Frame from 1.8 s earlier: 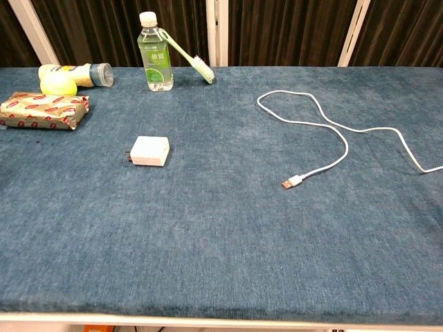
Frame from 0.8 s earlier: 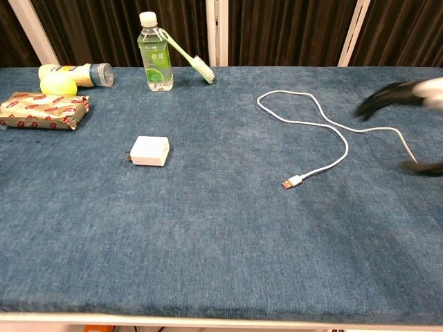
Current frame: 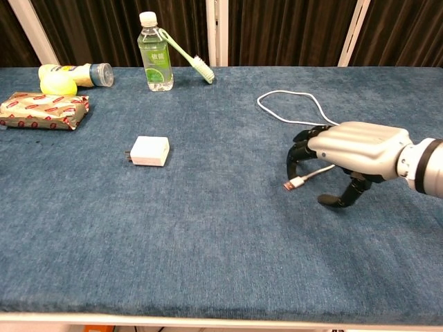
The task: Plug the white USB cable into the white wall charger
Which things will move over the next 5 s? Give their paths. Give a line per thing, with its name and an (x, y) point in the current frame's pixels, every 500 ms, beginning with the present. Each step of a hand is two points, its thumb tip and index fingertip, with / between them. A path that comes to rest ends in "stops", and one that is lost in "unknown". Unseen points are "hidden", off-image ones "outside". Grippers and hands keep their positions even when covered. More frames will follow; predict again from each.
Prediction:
white USB cable: (338, 132) (343, 134) (343, 134) (343, 134) (343, 134) (343, 133) (344, 129) (347, 124) (353, 113) (356, 116) (357, 116)
left robot hand: outside outside outside outside outside outside outside outside (116, 147)/(161, 97) (134, 170)/(164, 138) (139, 163)/(161, 137)
right robot hand: (319, 199)/(293, 178) (350, 204)/(327, 192) (344, 202)/(320, 189) (340, 202)/(322, 193) (336, 200)/(325, 195) (335, 196)/(326, 192) (342, 176)/(333, 171) (354, 151)/(345, 144) (380, 86)/(371, 78) (388, 96)/(379, 88) (392, 97)/(383, 89)

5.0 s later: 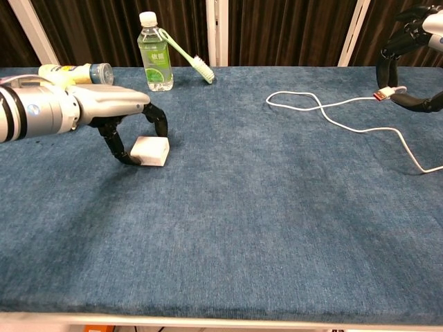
white USB cable: (357, 116) (358, 116) (353, 118) (340, 122) (328, 121) (324, 121) stops
white wall charger: (150, 151) (150, 151) (154, 135) (159, 112) (180, 108) (197, 108) (206, 106) (209, 107) stops
left robot hand: (139, 163)/(161, 137) (143, 165)/(162, 138) (148, 148)/(157, 121) (156, 126)/(160, 98) (176, 122)/(178, 94) (194, 122)/(193, 93) (203, 121)/(201, 91) (205, 121)/(204, 91) (206, 122)/(206, 93) stops
right robot hand: (392, 97)/(383, 89) (394, 98)/(385, 89) (373, 104)/(367, 97) (314, 113)/(308, 104) (265, 109)/(261, 99) (245, 108)/(242, 99) (241, 112)/(239, 102) (238, 112)/(236, 103) (236, 112)/(234, 103) stops

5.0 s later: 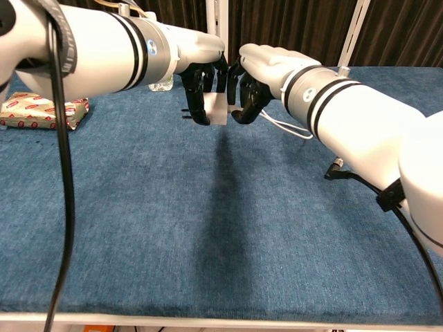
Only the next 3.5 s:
white USB cable: (321, 122) (322, 121) (321, 121) (321, 121) (319, 119) (313, 121) (309, 127) (309, 129)
white wall charger: (210, 109) (212, 107) (210, 107) (209, 108) (204, 108) (177, 122) (164, 142) (165, 148)
left robot hand: (208, 123)/(207, 94) (210, 122)/(208, 93) (209, 122)/(209, 92) (208, 124)/(209, 94) (202, 124)/(203, 94) (176, 137)/(177, 108) (127, 122)/(143, 80) outside
right robot hand: (233, 113)/(231, 104) (241, 113)/(236, 102) (241, 112)/(240, 104) (241, 113)/(240, 106) (257, 115)/(249, 91) (315, 109)/(305, 75) (388, 87)/(375, 50) outside

